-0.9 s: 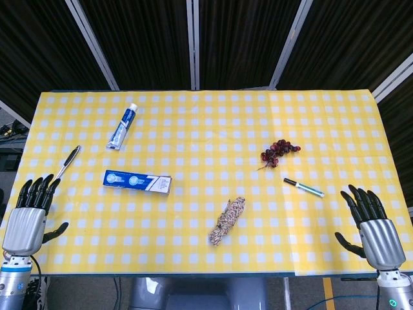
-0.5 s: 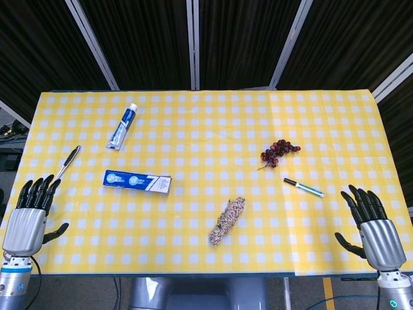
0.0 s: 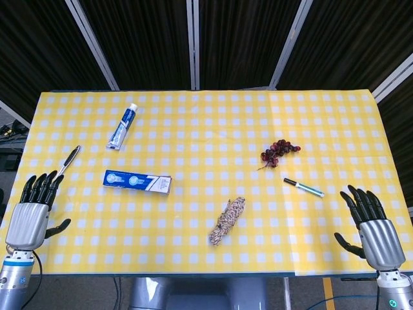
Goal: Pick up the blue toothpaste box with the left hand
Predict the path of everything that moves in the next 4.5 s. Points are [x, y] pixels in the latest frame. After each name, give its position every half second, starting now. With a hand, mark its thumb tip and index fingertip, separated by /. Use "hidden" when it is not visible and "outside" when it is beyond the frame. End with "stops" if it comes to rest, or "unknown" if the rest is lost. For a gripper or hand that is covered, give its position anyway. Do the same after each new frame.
blue toothpaste box: [137, 182] [137, 182] [137, 182] [137, 182] [137, 183] [137, 183] [135, 163] [136, 148] [139, 136] [141, 146]
blue and white toothpaste tube: hidden hidden hidden hidden hidden hidden [148, 163] [194, 161] [177, 165] [177, 165]
left robot hand: [70, 220]/[63, 176] [82, 204]/[84, 167] [97, 195]/[104, 163] [113, 194]/[120, 165] [122, 193]/[127, 168] [123, 191]/[128, 169] [119, 172]/[123, 150] [121, 160]/[123, 137] [121, 149]/[124, 124] [121, 156]/[127, 130]
right robot hand: [335, 233]/[341, 192] [336, 233]/[342, 191] [337, 232]/[344, 190] [340, 231]/[347, 188] [340, 230]/[348, 187] [339, 230]/[347, 187] [341, 230]/[350, 187] stops

